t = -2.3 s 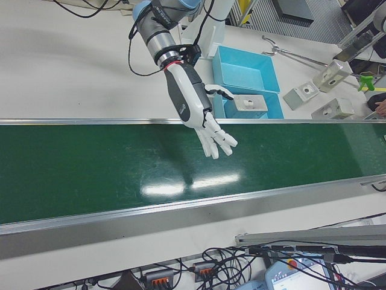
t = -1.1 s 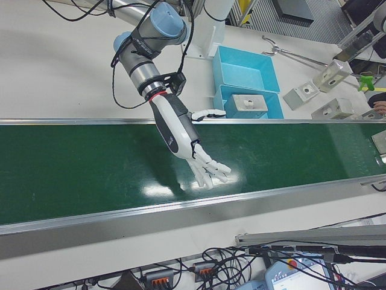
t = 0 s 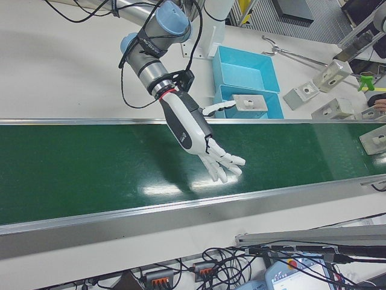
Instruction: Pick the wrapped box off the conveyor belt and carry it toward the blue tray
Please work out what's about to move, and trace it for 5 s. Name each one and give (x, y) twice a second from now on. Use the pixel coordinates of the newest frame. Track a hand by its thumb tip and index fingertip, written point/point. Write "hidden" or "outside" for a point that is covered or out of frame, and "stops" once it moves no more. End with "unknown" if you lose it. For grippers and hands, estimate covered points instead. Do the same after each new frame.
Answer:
plastic-wrapped gray box: (381, 139) (377, 139) (373, 138) (369, 138) (364, 138) (359, 138) (354, 138) (348, 138) (341, 138) (334, 138) (327, 139)

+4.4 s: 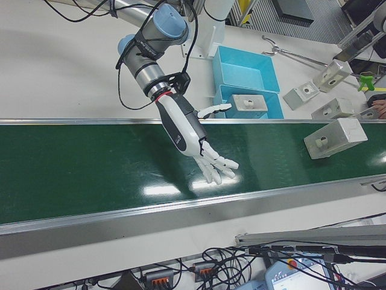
plastic-wrapped gray box: (335, 138) (328, 139) (320, 139) (312, 139) (304, 139) (295, 140) (287, 140) (278, 140) (268, 140) (259, 141) (248, 141)
glossy off-white box: (332, 76) (332, 76) (332, 76) (332, 76) (332, 76) (331, 79) (328, 84) (325, 89) (346, 80) (373, 66) (377, 76)
white five-fingered robot hand: (232, 106)/(238, 166) (232, 108)/(241, 167) (231, 110)/(240, 168) (230, 113)/(238, 168) (231, 111)/(237, 168) (231, 110)/(237, 168) (231, 111)/(237, 168) (231, 111)/(237, 167) stops
human hand on the left: outside outside outside outside (349, 82)/(344, 68) (346, 85)/(342, 72) (341, 90)/(337, 80) (336, 95)/(332, 87) (347, 89)/(342, 82) (363, 79)/(357, 72) (369, 82)/(364, 74)

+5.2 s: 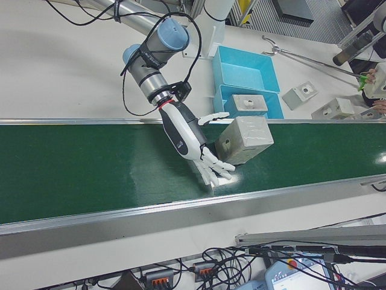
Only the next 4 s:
plastic-wrapped gray box: (244, 141) (237, 139) (231, 136) (248, 122) (279, 101) (299, 84) (305, 82) (300, 91) (296, 98)
glossy off-white box: (378, 82) (372, 91) (366, 101) (362, 105) (360, 105) hidden hidden hidden hidden
white five-fingered robot hand: (229, 114)/(235, 169) (225, 115)/(234, 163) (220, 117)/(233, 158) (234, 107)/(250, 142) (260, 91)/(280, 119) (281, 77)/(299, 103) (296, 69)/(314, 97) (306, 64)/(325, 97) (314, 60)/(335, 97)
human hand on the left: (372, 83)/(367, 76) (371, 90)/(366, 82) (370, 97)/(365, 89) (369, 100)/(361, 92) (370, 100)/(356, 93) outside outside outside outside

